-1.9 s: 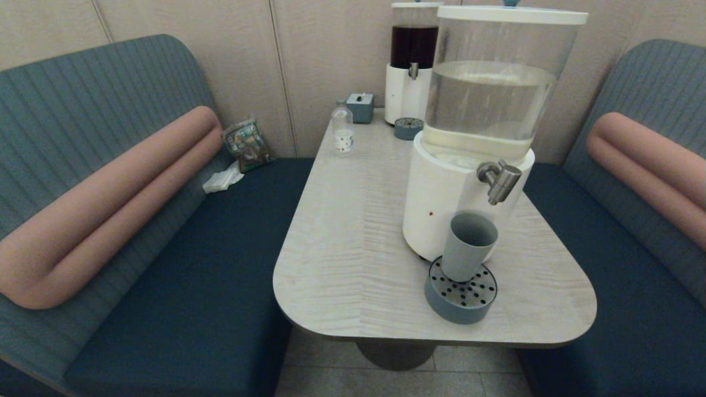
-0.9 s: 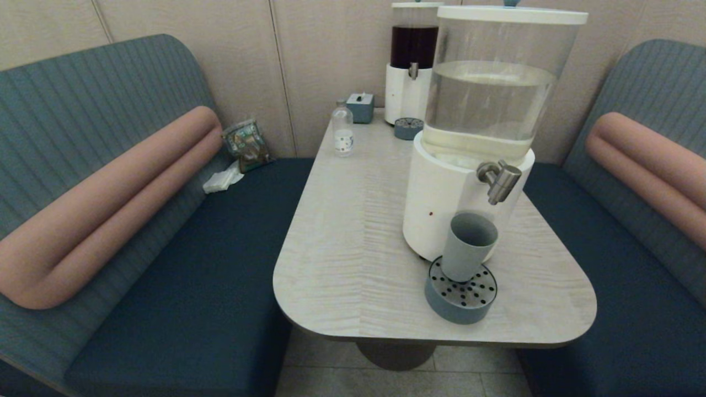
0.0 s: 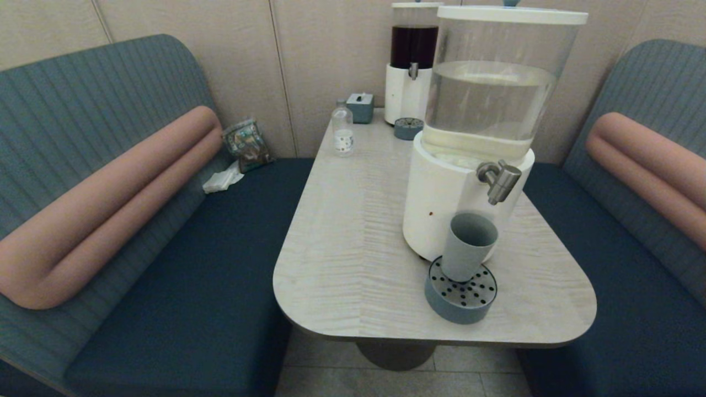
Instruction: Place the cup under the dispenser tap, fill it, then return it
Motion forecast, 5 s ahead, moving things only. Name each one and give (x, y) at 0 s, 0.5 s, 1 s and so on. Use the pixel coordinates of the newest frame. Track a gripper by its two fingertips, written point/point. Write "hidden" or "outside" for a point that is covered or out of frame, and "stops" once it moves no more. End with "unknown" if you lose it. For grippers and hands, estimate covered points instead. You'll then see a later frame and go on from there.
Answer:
robot's right gripper: outside outside outside (661, 143)/(662, 143) (603, 161)/(604, 162) (576, 172)/(576, 173) (551, 176)/(552, 176) (538, 175)/(538, 175) (536, 170)/(537, 170) (530, 170)/(530, 170) (523, 171)/(524, 171)

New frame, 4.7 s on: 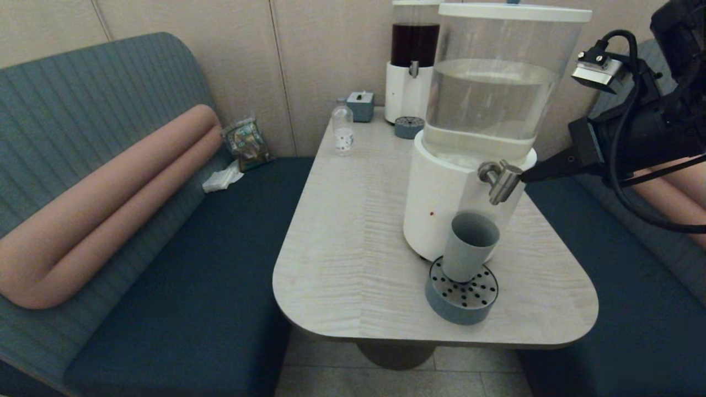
robot's right gripper: (524, 171)/(525, 171) (531, 165)/(531, 166) (540, 150)/(541, 150) (525, 144)/(525, 144) (524, 148)/(525, 149) (515, 149)/(515, 149) (507, 153)/(508, 153) (502, 152)/(502, 152) (496, 153)/(497, 153) (492, 154)/(492, 154) (486, 153)/(487, 153)

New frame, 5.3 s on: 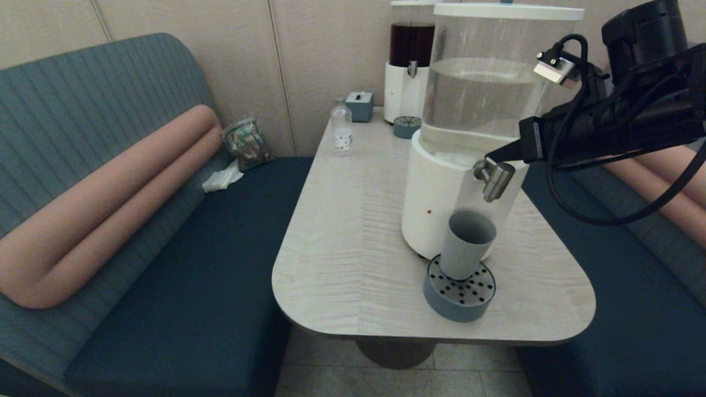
robot's right gripper: (483, 154)/(484, 154) (479, 155)/(480, 155) (476, 156)/(477, 156) (477, 148)/(478, 148) (496, 131)/(497, 131) (526, 156)/(527, 156) (505, 163)/(505, 163) (485, 164)/(487, 164) (487, 159)/(488, 159) (490, 160)/(491, 160) (485, 165)/(486, 165)

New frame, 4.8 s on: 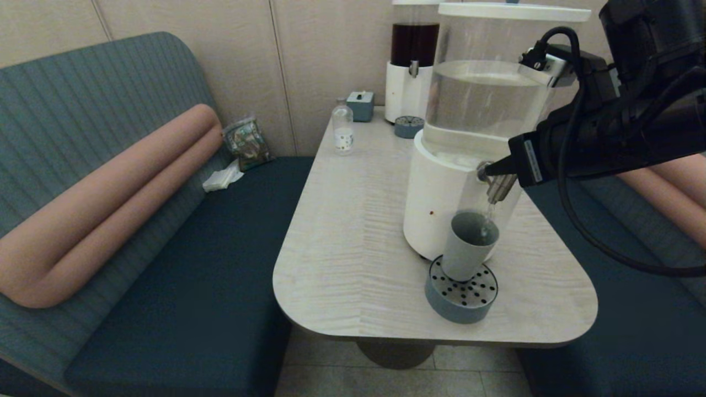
robot's right gripper: (487, 166)/(489, 165) (481, 162)/(482, 162) (476, 162)/(477, 162) (478, 159)/(479, 159) (482, 156)/(483, 156) (487, 152)/(488, 152) (491, 139)/(492, 139) (495, 145)/(496, 145) (489, 153)/(490, 153) (484, 159)/(486, 159) (482, 159)/(483, 159)

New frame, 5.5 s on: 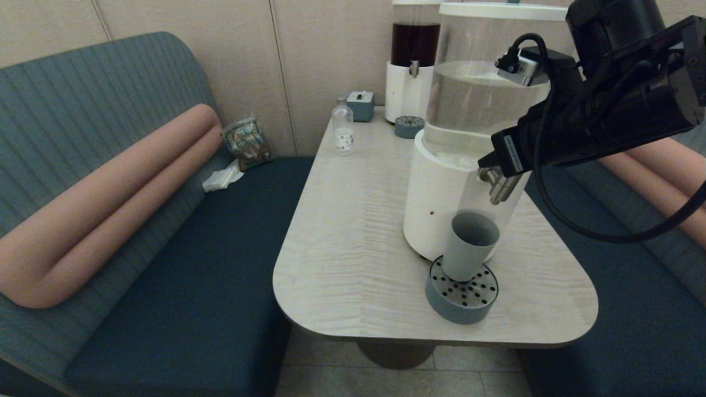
robot's right gripper: (483, 158)/(484, 158) (484, 156)/(485, 156) (486, 156)/(487, 156) (488, 152)/(489, 152) (496, 139)/(497, 139) (570, 87)/(571, 87) outside outside outside outside outside

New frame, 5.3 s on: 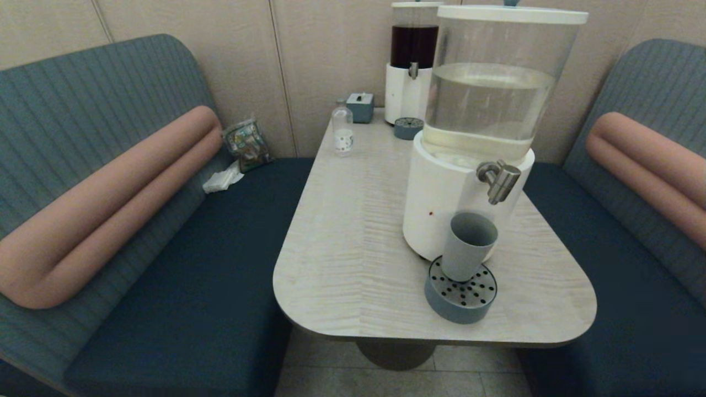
robot's left gripper: outside outside outside outside outside outside outside (144, 191)/(145, 191) (257, 221)/(257, 221) (333, 240)/(334, 241) (357, 251)/(358, 252)

